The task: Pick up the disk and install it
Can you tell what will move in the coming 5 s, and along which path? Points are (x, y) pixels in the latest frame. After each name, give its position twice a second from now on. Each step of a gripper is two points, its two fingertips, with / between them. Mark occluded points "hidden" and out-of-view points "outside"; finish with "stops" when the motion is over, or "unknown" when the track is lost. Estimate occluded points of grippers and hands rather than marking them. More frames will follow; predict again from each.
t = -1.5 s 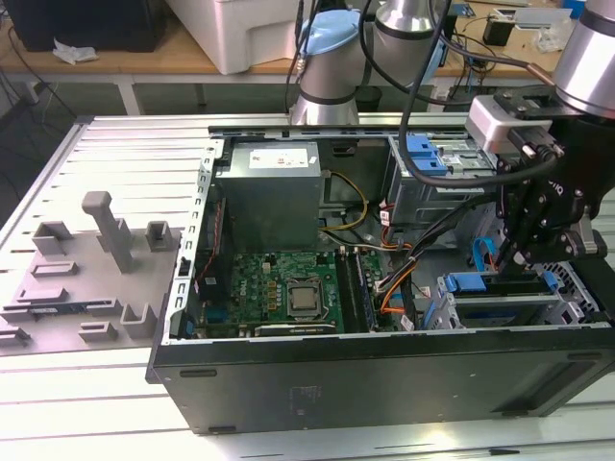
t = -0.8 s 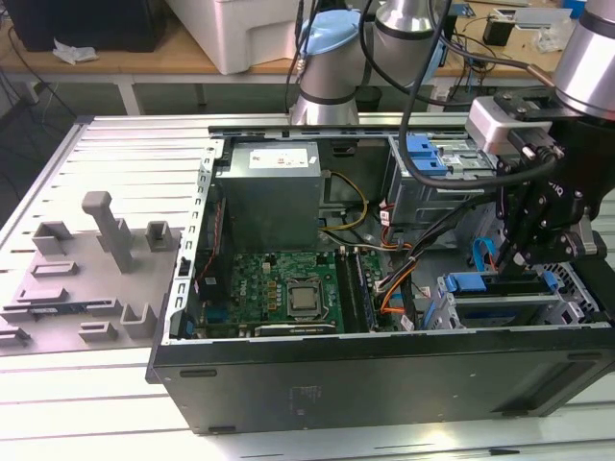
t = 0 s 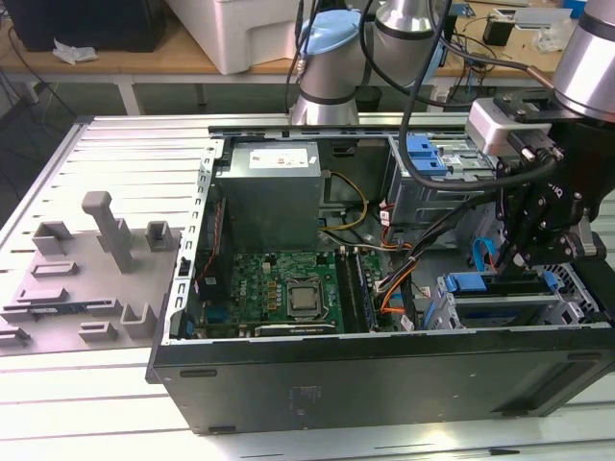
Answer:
gripper: (508, 264)/(511, 268) (508, 265)/(510, 269) (507, 265)/(510, 270) (507, 266)/(510, 270) (507, 266)/(510, 270) (507, 266)/(510, 270) (507, 266)/(510, 270) (504, 261)/(512, 275) (503, 257)/(515, 276) (507, 252)/(520, 271) (510, 246)/(524, 265)

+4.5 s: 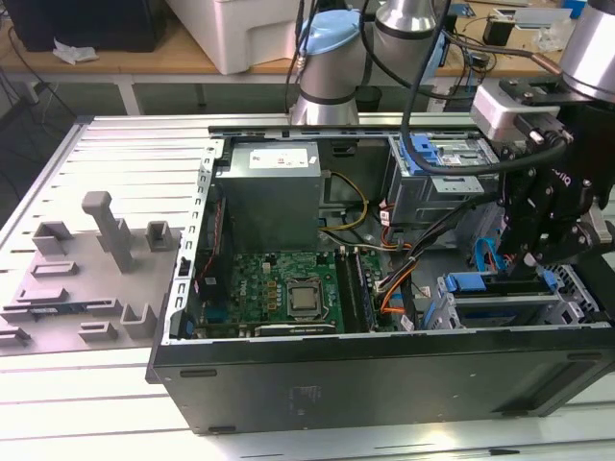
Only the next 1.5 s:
gripper: (507, 252)/(520, 271) (510, 246)/(524, 265) (511, 248)/(521, 263) (513, 256)/(513, 256)

